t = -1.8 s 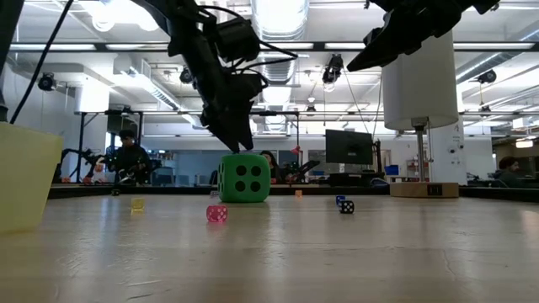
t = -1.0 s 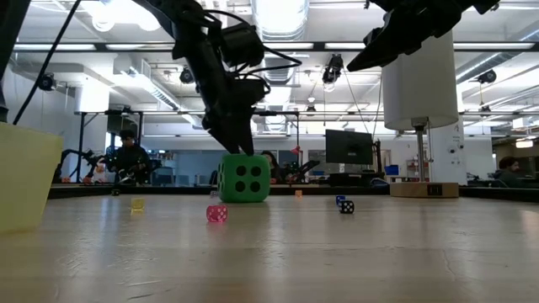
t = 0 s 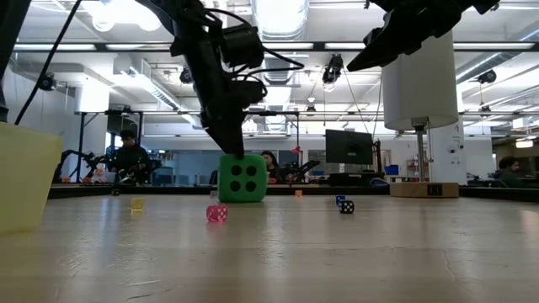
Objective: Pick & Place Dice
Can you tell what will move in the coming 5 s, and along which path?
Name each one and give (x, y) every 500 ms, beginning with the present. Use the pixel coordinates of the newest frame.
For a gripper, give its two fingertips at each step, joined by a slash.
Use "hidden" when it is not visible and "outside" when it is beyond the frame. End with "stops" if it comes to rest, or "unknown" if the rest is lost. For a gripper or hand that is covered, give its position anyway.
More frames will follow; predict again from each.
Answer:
robot's left gripper: (233, 156)/(240, 157) (232, 159)/(241, 159) (232, 159)/(242, 159) (232, 158)/(241, 158) (234, 146)/(242, 144) (239, 135)/(247, 131) (243, 140)/(251, 138) (239, 152)/(246, 151) (240, 152)/(247, 151) (237, 160)/(244, 160) (240, 161)/(255, 153)

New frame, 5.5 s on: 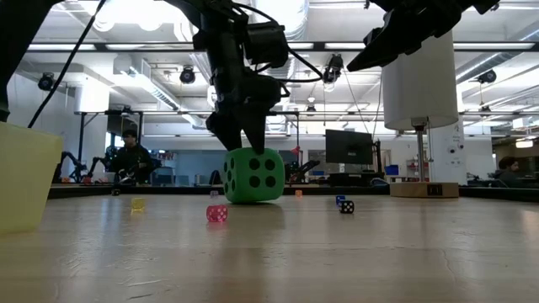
large green foam die: (253, 175) (253, 175) (249, 175) (233, 153) (182, 120) (107, 77) (54, 56) (33, 67) (12, 77) (13, 83) (14, 89)
robot's left gripper: (239, 161)/(258, 152) (239, 161)/(257, 153) (237, 160)/(253, 153) (227, 144)/(240, 135) (201, 115)/(207, 99) (141, 81)/(133, 50) (57, 41)/outside (26, 46)/outside (6, 66)/outside (44, 67)/outside (43, 61)/outside

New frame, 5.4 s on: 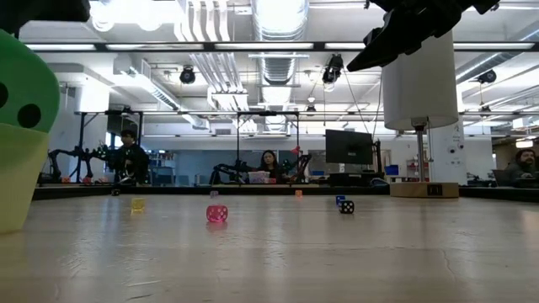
large green foam die: (15, 94) (11, 143) (9, 162) (10, 168) (15, 164) stops
robot's left gripper: outside outside outside outside (12, 83)/outside (118, 98)/(122, 70) (121, 136)/(147, 124) (138, 168)/(155, 156) (140, 180)/(150, 172) (141, 195)/(143, 194) (139, 195)/(141, 196)

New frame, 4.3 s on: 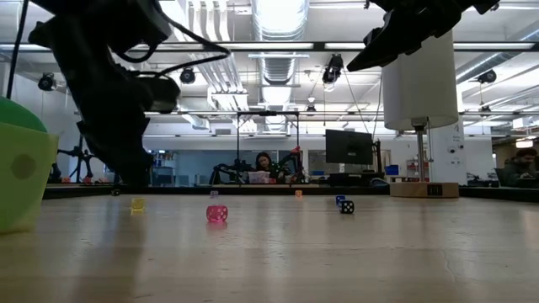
small yellow die: (137, 204) (136, 204) (135, 204) (134, 205) (134, 205) (133, 204) (133, 204) (133, 204) (131, 204) (130, 204) (105, 154)
robot's left gripper: (140, 189)/(144, 186) (141, 195)/(143, 195) (140, 190)/(142, 189) (135, 191)/(137, 191) (128, 194)/(143, 189) (120, 208)/(139, 203) (128, 206)/(144, 201) (132, 205)/(144, 201) (129, 212)/(141, 210) (133, 207)/(138, 206) (116, 169)/(120, 166)

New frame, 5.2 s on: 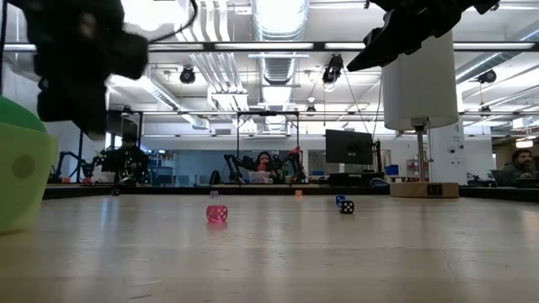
large green foam die: (15, 164) (15, 164) (15, 164) (15, 164) (15, 164) (26, 162) stops
translucent yellow container: (22, 178) (22, 178) (22, 178) (22, 178) (22, 178) (33, 178) stops
robot's left gripper: (101, 139)/(103, 134) outside outside outside outside outside (22, 20)/outside (145, 77)/(142, 44) (156, 83)/(158, 50) stops
robot's right gripper: (357, 64)/(350, 70) (357, 64)/(350, 70) (357, 64)/(350, 70) (357, 64)/(350, 70) (357, 64)/(350, 70) (357, 64)/(350, 70) (357, 64)/(350, 70) (356, 64)/(350, 71) (370, 120)/(365, 124) (348, 158)/(347, 159) (338, 188)/(337, 186)

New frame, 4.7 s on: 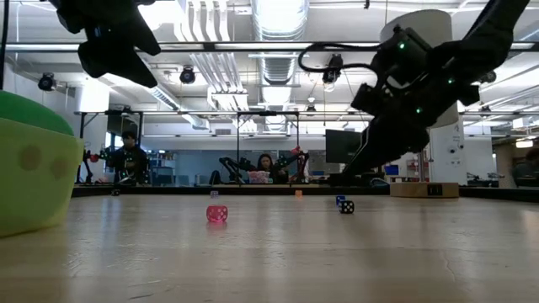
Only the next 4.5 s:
small blue die: (340, 200) (339, 200) (338, 200) (337, 200) (336, 200) (333, 190) (327, 157) (317, 93) (318, 52) (313, 56)
robot's left gripper: (156, 85)/(157, 53) (156, 84)/(157, 53) (156, 85)/(157, 54) (156, 85)/(157, 54) (156, 85)/(157, 54) (156, 85)/(157, 54) (163, 82)/(169, 53) (187, 57)/(197, 18) (219, 69)/(238, 34) (251, 70)/(269, 35)
robot's right gripper: (346, 176)/(344, 175) (337, 194)/(337, 192) (335, 185)/(334, 185) (337, 196)/(335, 195) (335, 206)/(333, 204) (334, 206)/(334, 206) (323, 158)/(322, 158) (316, 100)/(315, 97) (315, 53)/(314, 51) (310, 60)/(309, 58)

